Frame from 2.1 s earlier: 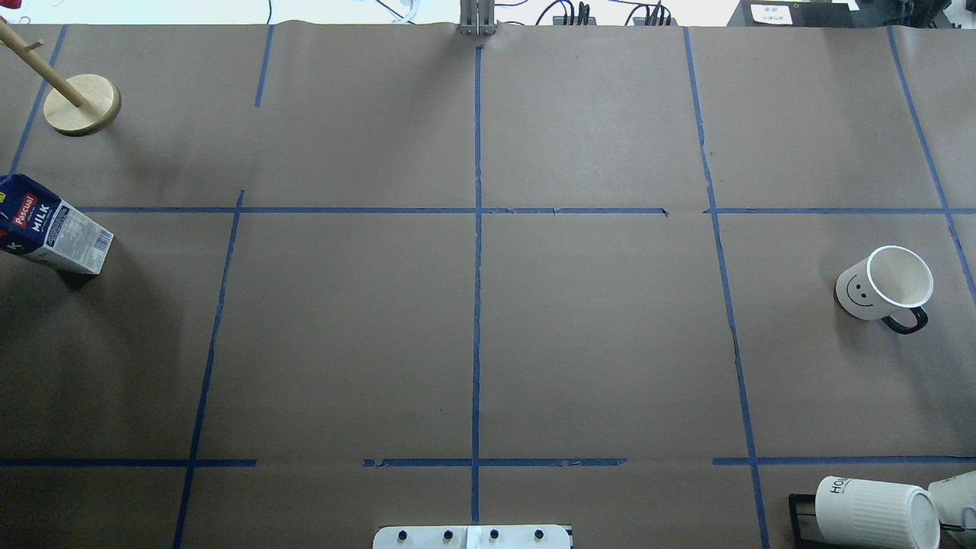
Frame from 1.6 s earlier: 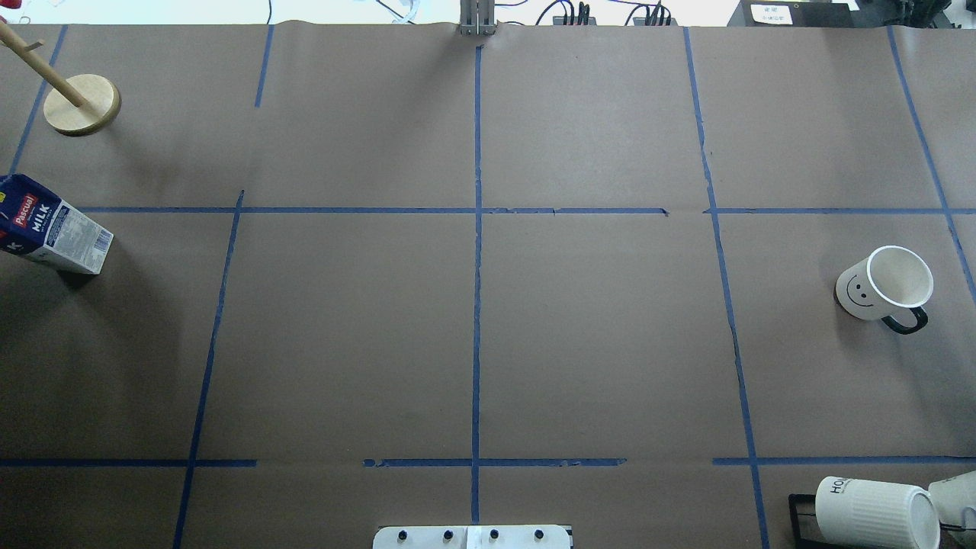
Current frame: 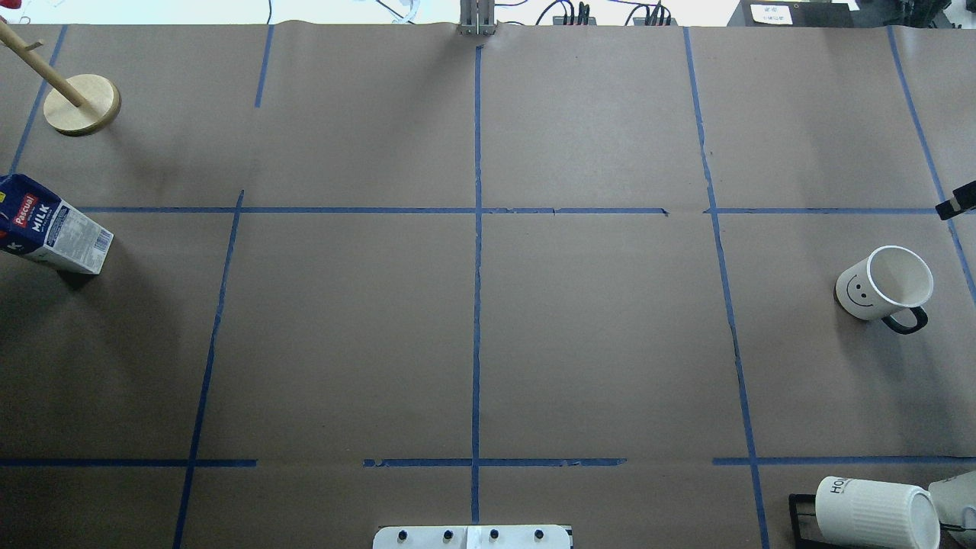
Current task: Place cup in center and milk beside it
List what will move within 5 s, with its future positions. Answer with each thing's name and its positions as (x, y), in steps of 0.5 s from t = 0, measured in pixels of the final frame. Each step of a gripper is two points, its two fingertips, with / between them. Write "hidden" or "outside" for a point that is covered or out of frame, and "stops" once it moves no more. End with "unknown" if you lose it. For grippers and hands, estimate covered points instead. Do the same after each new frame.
white smiley mug with black handle: (884, 285) (884, 285) (884, 285) (882, 285) (859, 283) (654, 257) (506, 223) (472, 216) stops
robot's left gripper: outside outside outside outside outside outside outside outside outside outside outside/(37, 175)
robot's right gripper: (946, 213)/outside (898, 228)/(951, 224) (893, 256)/(946, 254) (892, 277)/(939, 275) (888, 278)/(893, 278) (685, 257)/(688, 258) (514, 220)/(518, 221) (496, 224)/(500, 225) (476, 201)/(515, 212) (584, 142)/(637, 165) (623, 151)/(676, 170)

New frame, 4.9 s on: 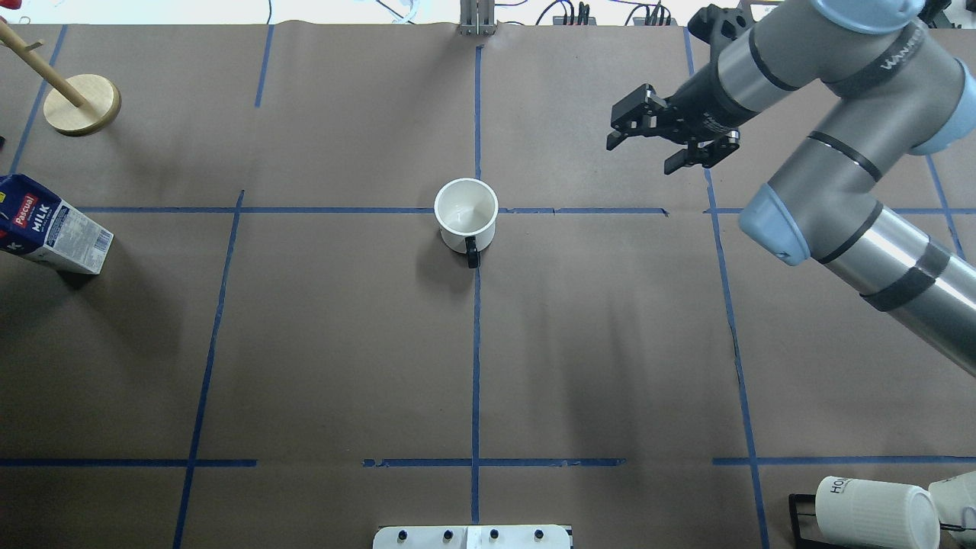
blue and white milk carton: (50, 226) (50, 226) (51, 225) (94, 190) (174, 175) (348, 206) (400, 217) stops
robot's left gripper: outside/(38, 174) outside/(45, 185) (19, 208)/(69, 213) (55, 189)/(83, 191) (256, 177)/(286, 171) (371, 199)/(399, 193) (384, 203)/(411, 199) (365, 173)/(425, 162) (216, 106)/(286, 101) outside/(58, 103) outside
robot's right gripper: (623, 150)/(675, 170) (626, 152)/(678, 171) (628, 153)/(680, 172) (627, 153)/(680, 173) (651, 152)/(703, 172) (664, 155)/(716, 174) (665, 156)/(717, 175) (666, 156)/(718, 175) (714, 139)/(765, 156) (910, 109)/(965, 107) outside

